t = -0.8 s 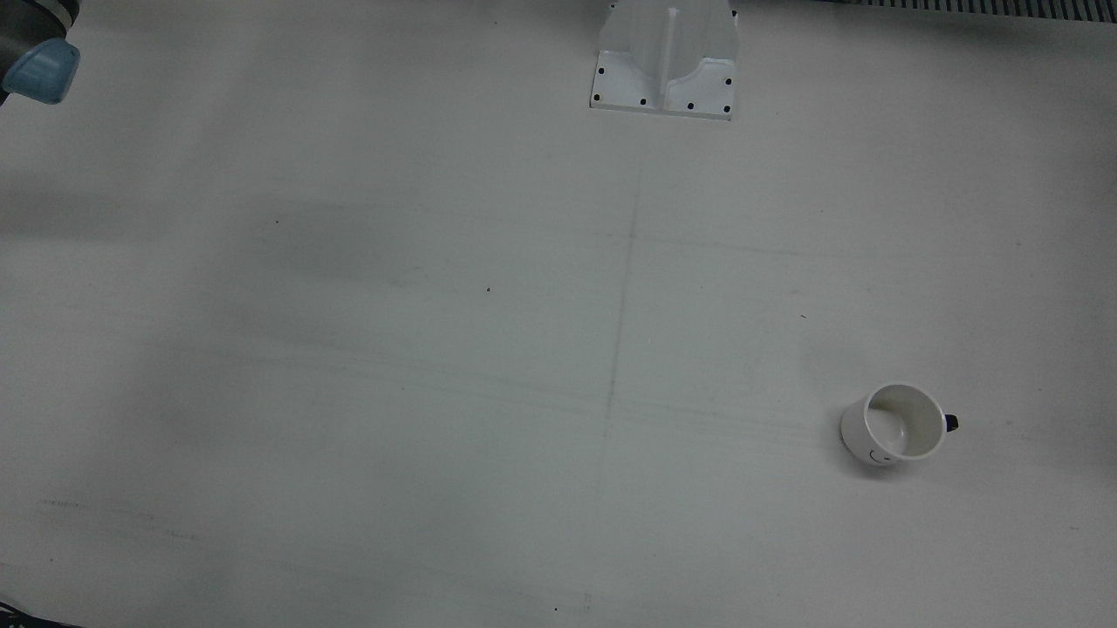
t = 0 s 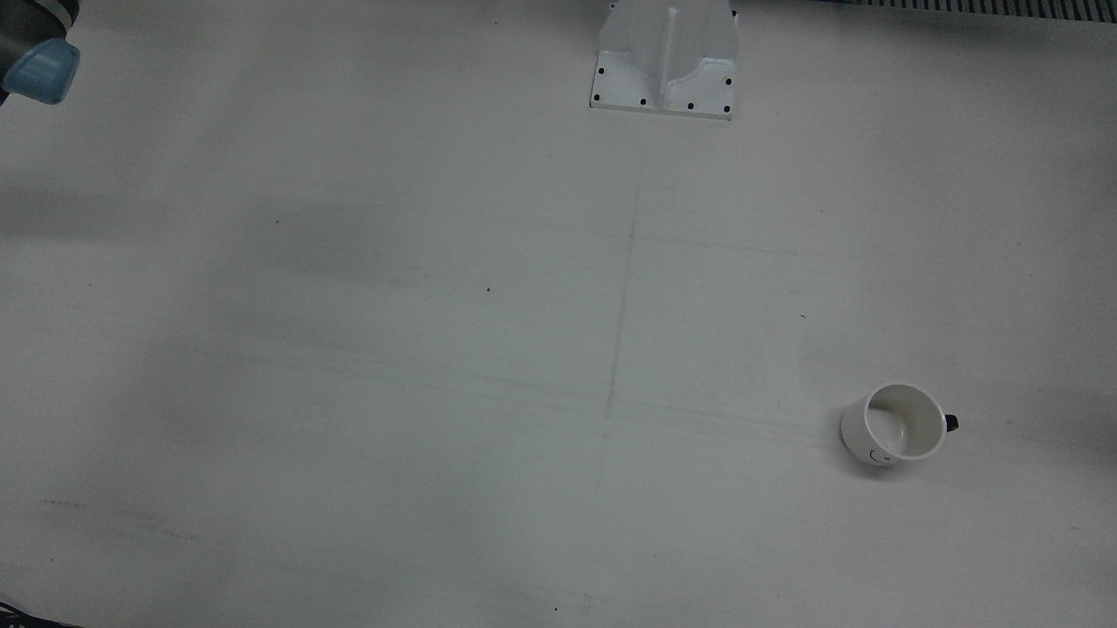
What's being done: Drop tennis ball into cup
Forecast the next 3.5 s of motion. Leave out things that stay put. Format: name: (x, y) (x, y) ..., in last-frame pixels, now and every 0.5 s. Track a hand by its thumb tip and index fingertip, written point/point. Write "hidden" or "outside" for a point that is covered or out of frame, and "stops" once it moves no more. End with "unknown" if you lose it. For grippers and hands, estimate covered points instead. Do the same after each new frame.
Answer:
yellow tennis ball: hidden hidden (1085, 502) (1019, 458) (954, 413) (906, 388) (901, 406) (895, 425)
white five-fingered robot hand: outside outside (1068, 458)/(1043, 496) (999, 410)/(977, 450) (930, 362)/(911, 403) (881, 328)/(864, 370) outside outside

